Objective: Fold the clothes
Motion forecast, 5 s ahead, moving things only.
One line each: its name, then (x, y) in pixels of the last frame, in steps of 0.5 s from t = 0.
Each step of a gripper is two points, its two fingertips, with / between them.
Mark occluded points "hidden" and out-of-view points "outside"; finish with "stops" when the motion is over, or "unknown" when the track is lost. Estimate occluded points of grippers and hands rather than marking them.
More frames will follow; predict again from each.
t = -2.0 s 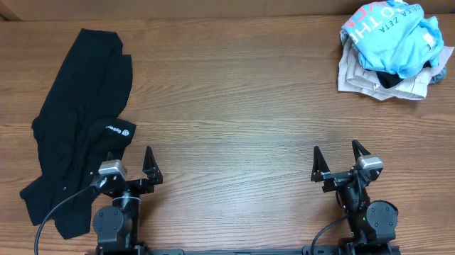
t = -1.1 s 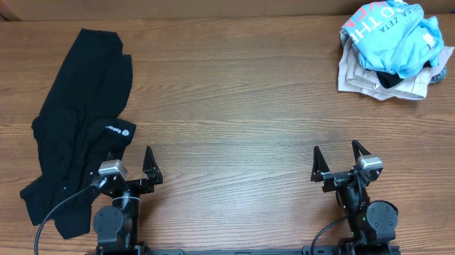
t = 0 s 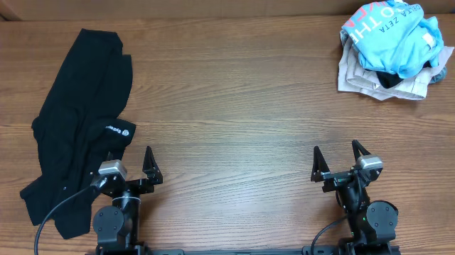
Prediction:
robot's left gripper: (113, 153)/(148, 147) (113, 153)/(148, 147) (113, 153)/(148, 147) (113, 153)/(148, 147) (114, 153)/(149, 147) (127, 146)/(163, 149) (116, 123)/(156, 125) (122, 111)/(159, 112) (115, 130)/(145, 128) (118, 134)/(142, 133) (131, 131)/(132, 131)
robot's right gripper: (317, 147)/(353, 142) (317, 147)/(353, 142) (317, 147)/(354, 142) (317, 147)/(354, 142) (317, 147)/(354, 142) (314, 149)/(351, 139) (318, 131)/(356, 123) (306, 107)/(340, 105) (295, 113)/(317, 112) stops

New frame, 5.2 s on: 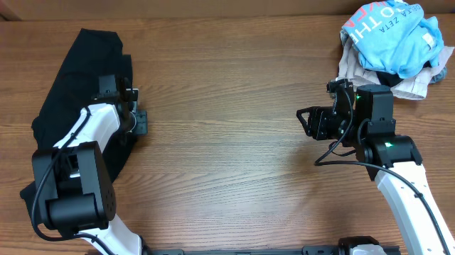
black t-shirt: (80, 132) (138, 99) (212, 72) (231, 63) (233, 66) (234, 75) (221, 65) (219, 73) (218, 81) (213, 90) (209, 99)
robot's left gripper: (138, 128)/(138, 128) (188, 53)/(188, 53) outside outside outside outside outside outside outside outside outside
robot's right gripper: (298, 114)/(313, 113) (299, 113)/(313, 113) (297, 113)/(314, 113) (297, 111)/(315, 110) (289, 105)/(306, 103) (281, 98)/(296, 94) (274, 107)/(289, 101) (268, 99)/(285, 94) (242, 113)/(263, 101) (240, 99)/(243, 97) (290, 91)/(291, 91)

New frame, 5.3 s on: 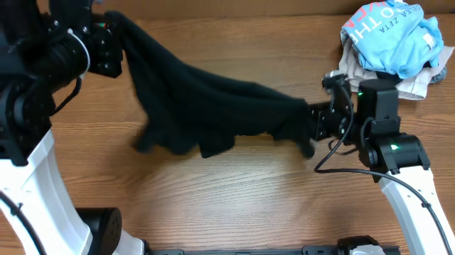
black t-shirt: (206, 105) (215, 130) (215, 130) (215, 130) (215, 130) (218, 123) (223, 83) (212, 78) (197, 137) (214, 119) (212, 119)
robot's left gripper: (123, 29)/(123, 29) (157, 71)/(158, 71) (165, 98)/(166, 98) (167, 87)/(167, 87) (167, 85)/(167, 85) (158, 70)/(158, 70) outside outside outside (62, 29)/(62, 29) (123, 54)/(123, 54)
robot's right gripper: (299, 112)/(299, 112) (278, 143)/(296, 140) (283, 146)/(301, 146) (285, 145)/(301, 147) (292, 141)/(292, 141) (308, 108)/(308, 108) (358, 45)/(358, 45) (411, 59)/(412, 59) (417, 90)/(418, 90) (353, 54)/(353, 54) (321, 56)/(321, 56)

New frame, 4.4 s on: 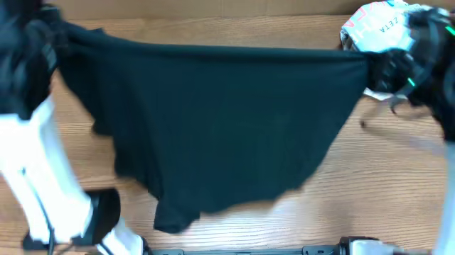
robot's left gripper: (40, 26)/(40, 26) (119, 48)/(119, 48) (124, 79)/(125, 79) (123, 84)/(149, 85) (100, 60)/(140, 59) (108, 99)/(153, 96) (139, 162)/(172, 153) (150, 196)/(178, 181) (160, 197)/(172, 189) (165, 176)/(165, 176) (162, 163)/(162, 163)
robot's right gripper: (366, 59)/(366, 59) (321, 51)/(321, 51) (320, 84)/(320, 84) (307, 108)/(326, 112) (320, 78)/(346, 83) (325, 115)/(352, 120) (300, 147)/(322, 153) (299, 144)/(320, 150) (300, 143)/(318, 148) (298, 147)/(315, 151) (290, 155)/(306, 159)

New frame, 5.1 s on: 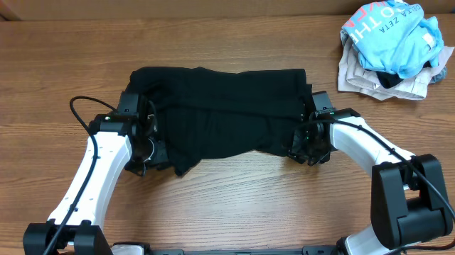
black t-shirt: (213, 115) (215, 117) (216, 118) (212, 113) (212, 113) (212, 113) (235, 117) (230, 118) (226, 118) stops
robot's left gripper: (160, 161)/(160, 161) (149, 151)/(149, 151) (140, 122)/(140, 122) (134, 89)/(164, 86) (115, 86)/(149, 78) (109, 74)/(145, 68) (109, 77)/(145, 72) (109, 80)/(145, 74) (110, 81)/(146, 76) (133, 101)/(164, 100) (153, 104)/(181, 110)
robot's right gripper: (291, 153)/(306, 157) (308, 174)/(308, 174) (310, 135)/(310, 135) (291, 120)/(312, 124) (301, 125)/(328, 131) (303, 125)/(309, 126) (329, 134)/(329, 134) (307, 114)/(307, 114) (233, 121)/(262, 117) (255, 110)/(286, 110) (257, 111)/(289, 111)

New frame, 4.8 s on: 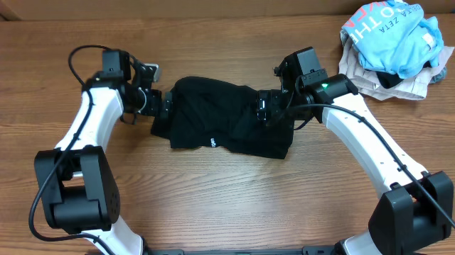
black t-shirt: (223, 118) (223, 118) (206, 119) (199, 120) (207, 123) (211, 124) (211, 124) (211, 124) (182, 126) (234, 57) (296, 44)
robot's left gripper: (148, 103)/(176, 106) (160, 108)/(186, 115) (171, 116)/(172, 116) (144, 94)/(144, 94) (215, 106)/(229, 115) (205, 84)/(237, 98) (156, 57)/(192, 63) (141, 62)/(178, 65) (141, 62)/(178, 65) (136, 60)/(174, 63) (135, 60)/(172, 62)
robot's right gripper: (255, 110)/(287, 111) (261, 109)/(293, 110) (265, 108)/(293, 110) (265, 107)/(293, 109) (283, 100)/(315, 108) (295, 94)/(324, 104) (249, 113)/(278, 119) (225, 116)/(250, 126) (197, 118)/(199, 118) (250, 37)/(251, 37) outside

